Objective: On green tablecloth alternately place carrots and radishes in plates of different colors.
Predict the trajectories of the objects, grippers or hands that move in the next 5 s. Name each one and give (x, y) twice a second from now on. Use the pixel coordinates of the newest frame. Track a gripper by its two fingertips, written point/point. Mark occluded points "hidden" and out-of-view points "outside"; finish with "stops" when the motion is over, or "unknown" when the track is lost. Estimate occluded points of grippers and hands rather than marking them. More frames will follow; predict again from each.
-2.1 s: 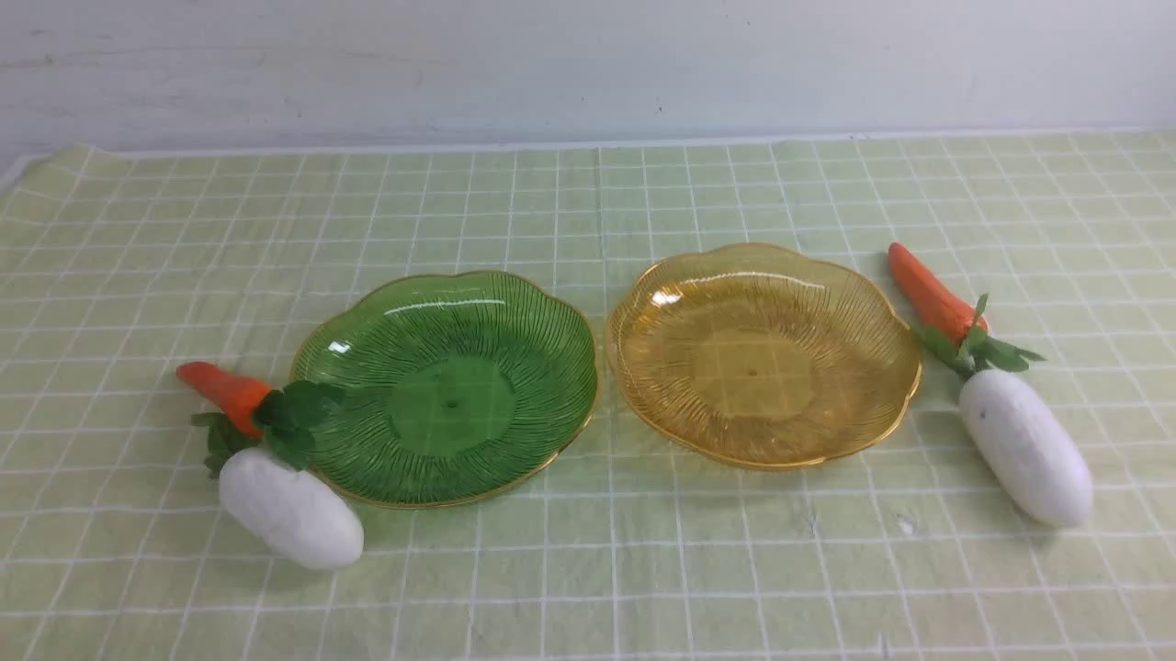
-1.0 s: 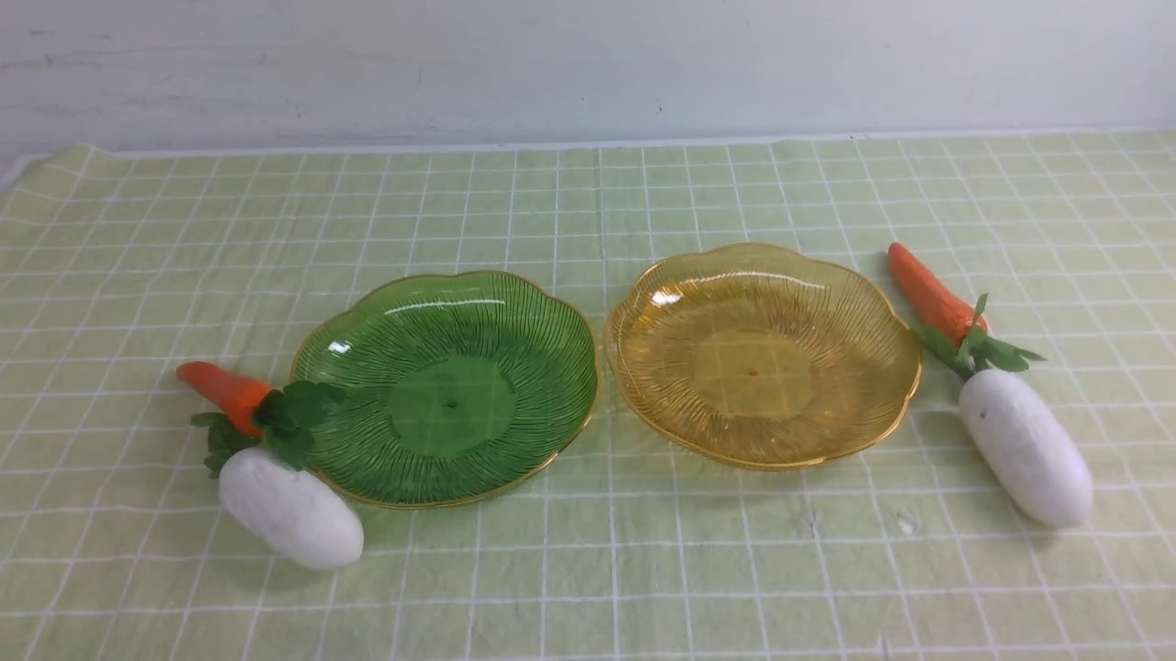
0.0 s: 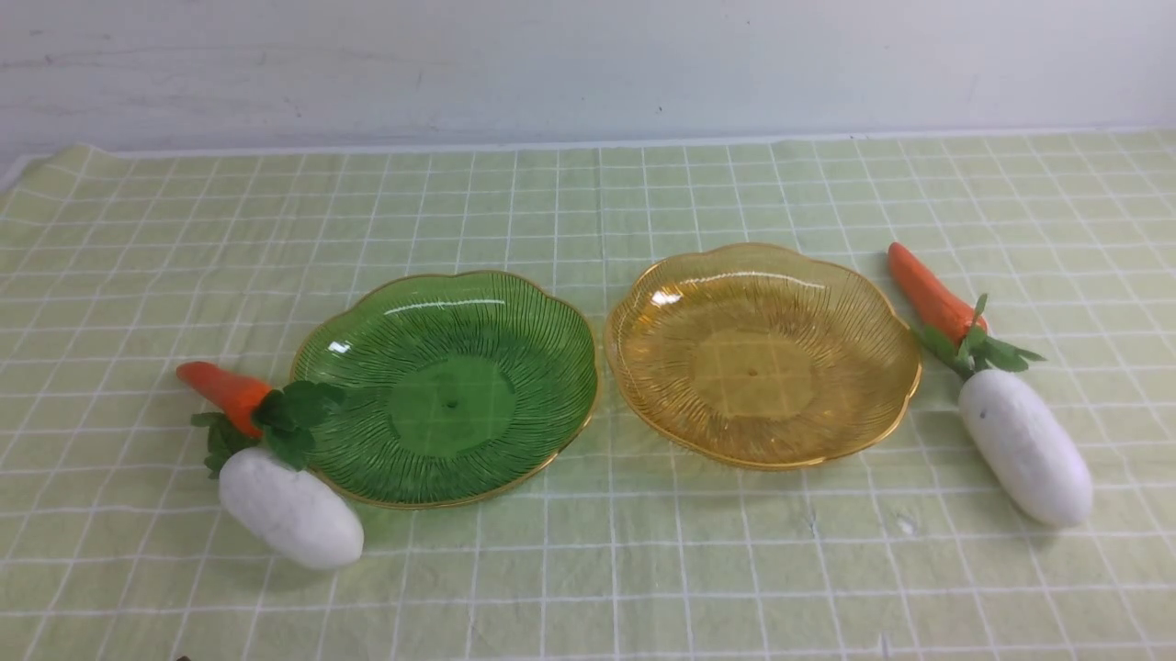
white radish with leaves: (1020, 437) (1020, 437) (1020, 437) (1020, 437) (1020, 437) (1022, 433) (1015, 386) (916, 276) (818, 322) (757, 363) (745, 367)
robot's left gripper: outside (192, 650)/(192, 650) (246, 625)/(246, 625) outside outside outside outside outside outside stops
robot's right gripper: outside outside outside (1138, 478)/(1146, 478) (1045, 439)/(1119, 430) (1002, 481)/(1084, 469) (1031, 432)/(1102, 419) (877, 305)/(937, 301) (833, 357)/(894, 349) (872, 320)/(931, 299) (985, 286)/(993, 285)

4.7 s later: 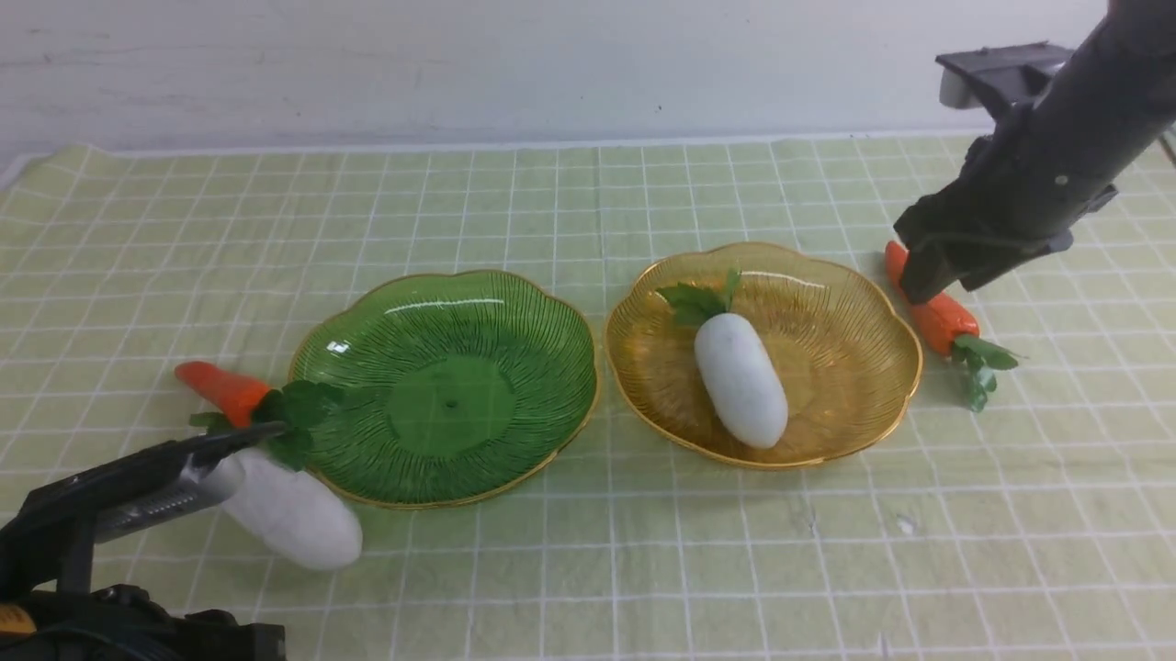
white radish with leaves: (737, 369) (750, 366) (763, 364) (758, 365) stops
orange carrot with leaves: (943, 319) (943, 317) (943, 314) (948, 314) (954, 314) (959, 314) (690, 301) (559, 318) (519, 357) (480, 395) (480, 395)
robot's left gripper: outside outside outside outside outside outside outside outside outside (201, 546)/(280, 523) (246, 516)/(313, 475)
robot's right gripper: (913, 292)/(958, 281) (1049, 330)/(1050, 330) (1063, 356)/(1064, 356) (954, 289)/(1008, 282) (918, 310)/(975, 304) (947, 312)/(986, 305) (750, 210)/(790, 204) (501, 342)/(553, 313) (545, 326)/(594, 287) (925, 216)/(926, 215) (1085, 526)/(1086, 526)

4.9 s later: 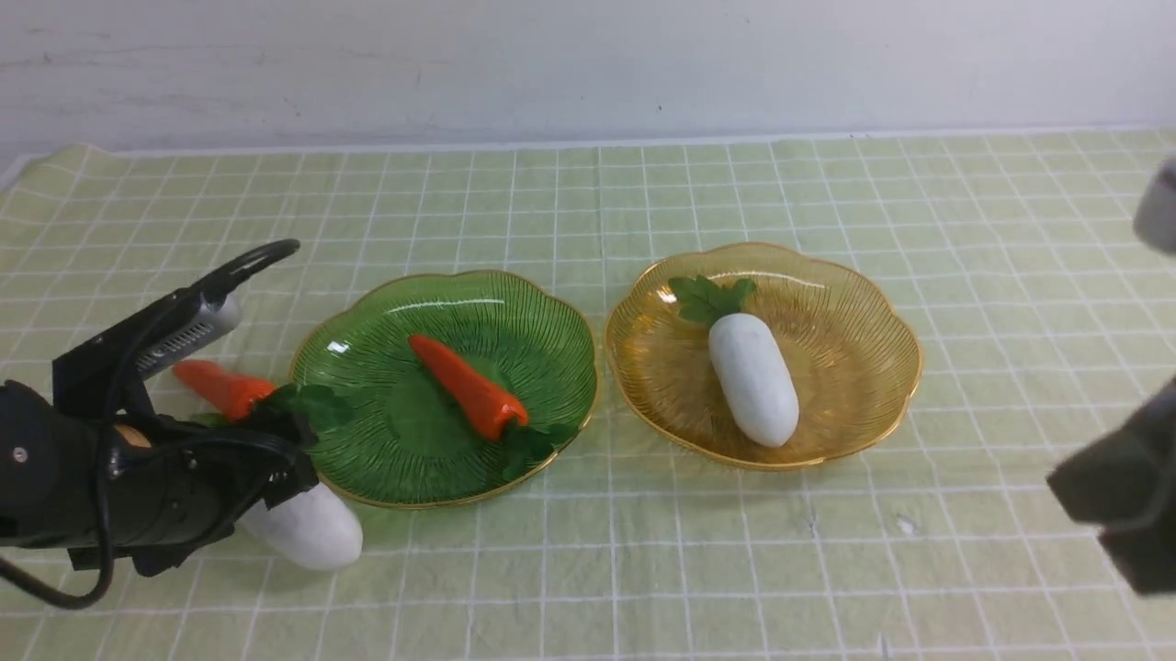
white radish with leaves: (750, 367) (750, 367) (750, 367) (750, 367) (750, 367) (750, 367) (755, 368) (780, 364) stops
white radish with leaves: (285, 501) (272, 515) (255, 527) (172, 526) (294, 468) (634, 354) (692, 348) (717, 377) stops
orange carrot with leaves: (252, 402) (252, 402) (252, 402) (252, 402) (252, 402) (252, 402) (252, 402) (252, 402) (252, 402) (242, 407) (228, 414)
robot's left gripper: (241, 512)/(311, 474) (259, 531)/(321, 486) (238, 571)/(310, 538) (83, 623)/(172, 614) (311, 447)/(382, 424) (623, 393)/(686, 381) (675, 372)/(742, 354) (618, 206)/(678, 188) (167, 119)/(169, 119) (131, 384)/(194, 356) (180, 416)/(240, 385)
robot's right gripper: (1072, 486)/(1072, 486) (1116, 571)/(1116, 571) (1116, 571)/(1116, 571) (1116, 571)/(1116, 571) (1107, 555)/(1107, 555) (1093, 532)/(1093, 532) (1083, 554)/(1084, 554) (1060, 568)/(1060, 568) stops

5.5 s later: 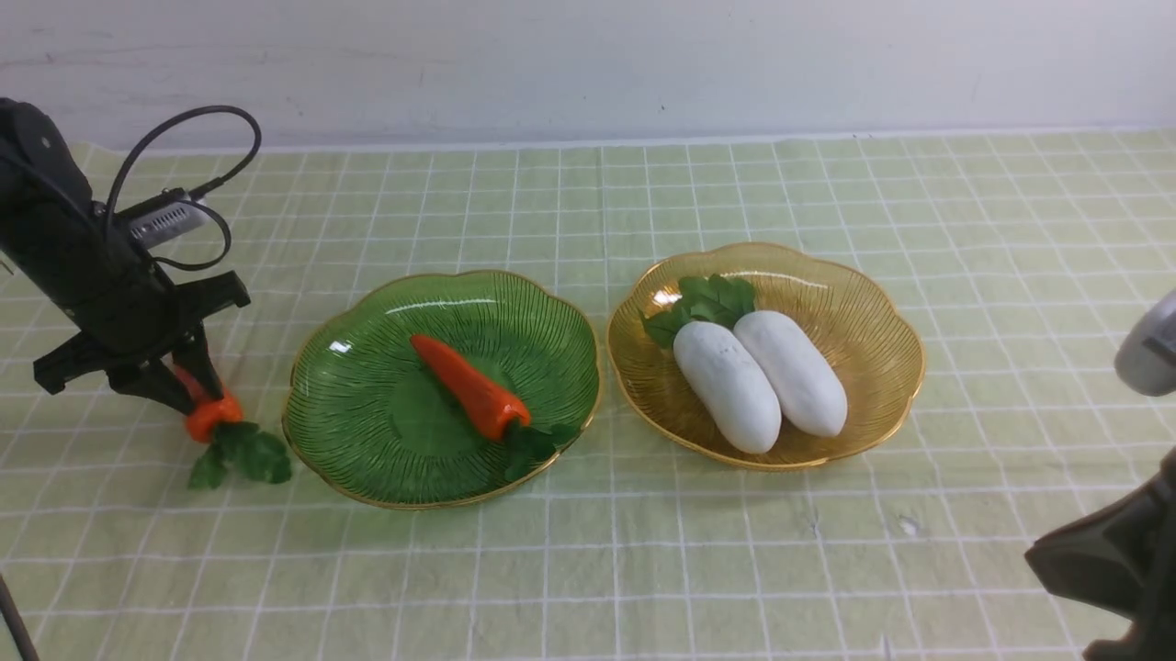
orange carrot with leaves: (215, 420) (198, 409) (182, 398) (347, 400) (432, 446) stops
robot's left gripper: (192, 404)/(215, 394) (167, 435)/(241, 403) (175, 421)/(218, 409) (327, 421)/(374, 417) (379, 411)/(459, 407) (409, 404)/(434, 405) (422, 406)/(422, 406) (422, 406)/(422, 406) (399, 401)/(399, 401) (392, 293)/(392, 293) (322, 146)/(322, 146)
robot's right gripper: (1050, 564)/(1050, 564) (1049, 564)/(1049, 564) (1047, 562)/(1047, 562) (1045, 564)/(1045, 564) (1082, 563)/(1082, 563) outside outside outside outside outside outside

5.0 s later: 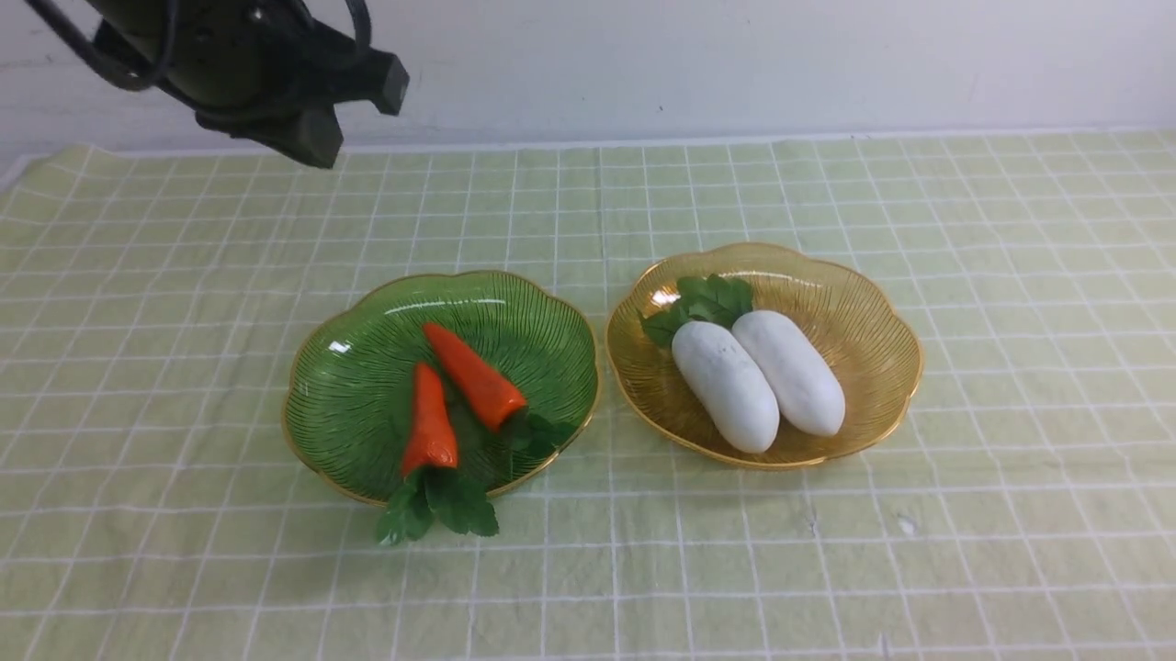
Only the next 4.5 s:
robot's left gripper: (322, 146)/(322, 146) (140, 174)/(140, 174) outside outside outside (107, 612)/(107, 612) outside outside stops

